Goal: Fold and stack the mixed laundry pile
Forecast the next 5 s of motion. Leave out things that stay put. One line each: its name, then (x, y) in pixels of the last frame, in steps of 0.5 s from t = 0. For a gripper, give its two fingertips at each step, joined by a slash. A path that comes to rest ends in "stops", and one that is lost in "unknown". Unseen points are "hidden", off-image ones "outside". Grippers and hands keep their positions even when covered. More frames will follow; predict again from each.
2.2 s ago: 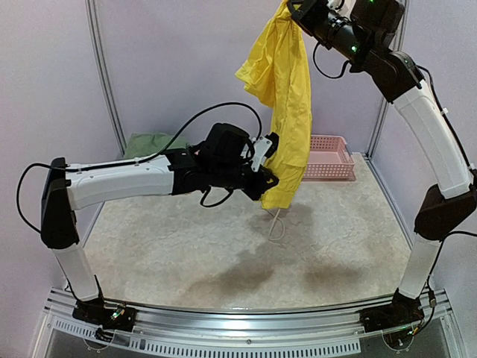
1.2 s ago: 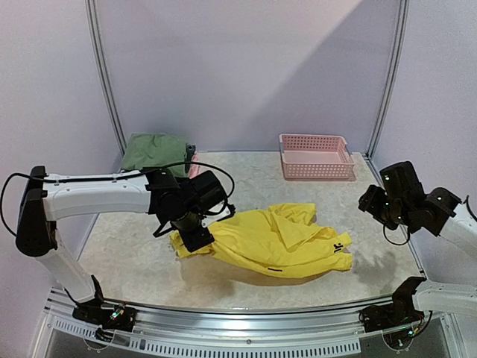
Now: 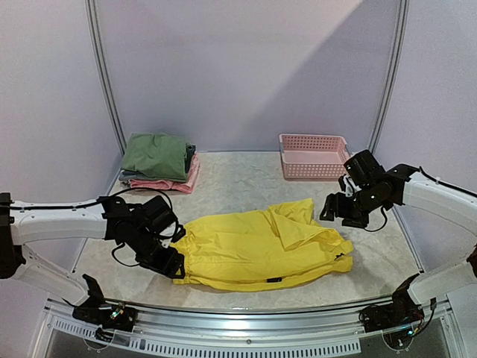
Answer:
yellow drawstring shorts: (261, 248) (262, 247) (262, 247) (262, 247) (262, 247) (261, 247) (260, 248) (258, 249) (252, 241) (244, 224) (242, 208)
robot's left gripper: (165, 270)/(184, 276) (182, 268)/(182, 268) (180, 259)/(180, 259) (180, 260)/(180, 260) (180, 259)/(180, 259) (180, 259)/(180, 259) (180, 259)/(180, 259) (176, 249)/(176, 249) (171, 210)/(171, 210) (153, 180)/(153, 180) (120, 140)/(120, 140)
robot's right gripper: (320, 217)/(342, 223) (321, 223)/(342, 228) (342, 242)/(359, 250) (339, 238)/(353, 246) (341, 231)/(355, 239) (341, 238)/(354, 244) (348, 246)/(348, 246) (352, 230)/(352, 230) (354, 187)/(355, 188) (371, 142)/(371, 142) (416, 102)/(416, 102)

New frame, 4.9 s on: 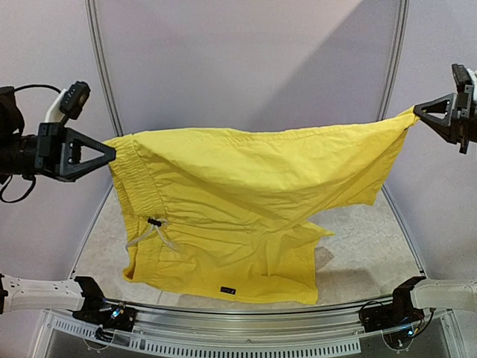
yellow drawstring shorts: (242, 205) (243, 230) (243, 250) (243, 250) (243, 250) (243, 250) (243, 250) (244, 250) stops
robot's left gripper: (119, 152)/(119, 152) (155, 153)/(161, 148) (133, 181)/(156, 168) (154, 225)/(173, 221) (157, 243)/(174, 241) (149, 260)/(165, 258) (146, 262)/(162, 259) (148, 267)/(162, 264) (162, 263)/(162, 263) (153, 260)/(154, 259) (143, 259)/(160, 251)
robot's right gripper: (412, 108)/(412, 109) (346, 133)/(349, 137) (308, 148)/(325, 159) (292, 217)/(310, 224) (293, 274)/(311, 273) (285, 292)/(298, 285) (285, 299)/(296, 292) (295, 287)/(295, 287) (318, 264)/(318, 264) (321, 238)/(329, 237) (328, 251)/(347, 255)

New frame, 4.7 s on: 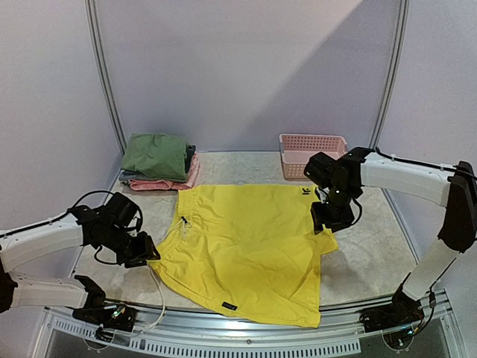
yellow drawstring shorts: (247, 248) (247, 248) (247, 248) (247, 248) (247, 248) (249, 248) (252, 247) (256, 246) (253, 245) (248, 241) (250, 231)
robot's left gripper: (147, 263)/(160, 257) (143, 259)/(160, 251) (146, 260)/(161, 253) (148, 261)/(163, 254) (151, 262)/(166, 255) (153, 264)/(166, 257) (146, 265)/(158, 258) (159, 265)/(162, 263) (151, 242)/(151, 242) (141, 246)/(141, 246) (143, 217)/(143, 217)
robot's right gripper: (316, 232)/(333, 231) (327, 284)/(345, 290) (307, 318)/(322, 324) (305, 318)/(316, 323) (301, 322)/(308, 325) (312, 322)/(312, 322) (321, 321)/(321, 321) (325, 321)/(325, 321) (329, 308)/(329, 308) (328, 286)/(329, 287) (331, 232)/(331, 232)

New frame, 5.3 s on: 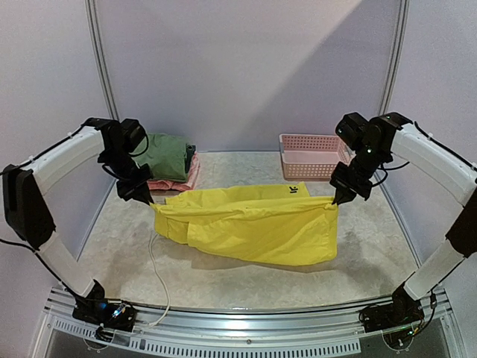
yellow drawstring shorts: (252, 224) (250, 216) (248, 216) (248, 214) (248, 214) (248, 214) (247, 224) (243, 242) (240, 251) stops
robot's left gripper: (151, 203)/(151, 203) (159, 190)/(159, 190) (166, 191)/(166, 191) (162, 186)/(177, 171) (172, 178)/(190, 171) (187, 206)/(203, 205) (184, 226)/(200, 226) (165, 254)/(181, 256) (162, 226)/(184, 228) (145, 229)/(168, 228) (159, 236)/(166, 235)
robot's right gripper: (334, 204)/(335, 204) (325, 181)/(325, 181) (318, 189)/(318, 189) (307, 170)/(317, 179) (305, 158)/(315, 166) (292, 203)/(301, 207) (296, 232)/(305, 235) (312, 260)/(323, 262) (297, 213)/(314, 215) (305, 211)/(325, 215) (303, 213)/(313, 216)

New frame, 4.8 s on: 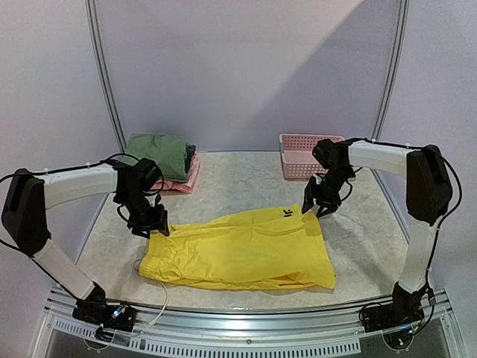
yellow drawstring shorts: (241, 251) (243, 250) (239, 247) (235, 246) (233, 246) (233, 246) (238, 244) (243, 238) (235, 230) (227, 224) (227, 221)
robot's left gripper: (152, 237)/(168, 234) (163, 233)/(163, 233) (145, 230)/(145, 230) (135, 234)/(142, 231) (124, 228)/(145, 221) (134, 256)/(155, 250) (145, 262)/(160, 258) (165, 247)/(167, 246) (156, 214)/(158, 214) (154, 196)/(156, 196) (165, 182)/(167, 181)
robot's right gripper: (303, 212)/(317, 216) (307, 215)/(308, 215) (304, 199)/(304, 199) (293, 195)/(300, 197) (291, 180)/(304, 185) (269, 193)/(281, 196) (273, 199)/(284, 202) (273, 199)/(284, 202) (250, 214)/(258, 213) (225, 218)/(230, 219) (197, 231)/(200, 231)

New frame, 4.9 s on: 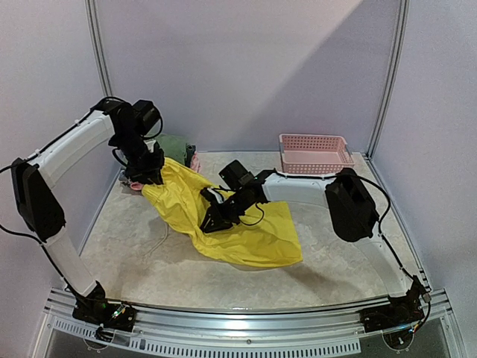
yellow drawstring shorts: (225, 219) (232, 225) (240, 226) (238, 225) (209, 216) (203, 212) (224, 215) (251, 218) stops
robot's left gripper: (160, 187)/(162, 186) (193, 179)/(195, 179) (202, 185)/(204, 184) (197, 188)/(199, 188) (138, 183)/(140, 183) (162, 173)/(164, 173) (214, 188)/(216, 188) (237, 194)/(257, 193) (220, 185)/(241, 177) (207, 198)/(222, 194) (205, 210)/(218, 207)
robot's right gripper: (202, 230)/(206, 231) (198, 231)/(202, 233) (242, 219)/(249, 221) (287, 222)/(298, 226) (277, 207)/(288, 212) (275, 202)/(286, 207) (275, 209)/(286, 213) (276, 209)/(287, 214) (304, 184)/(316, 192) (263, 192)/(278, 198) (267, 206)/(277, 209)

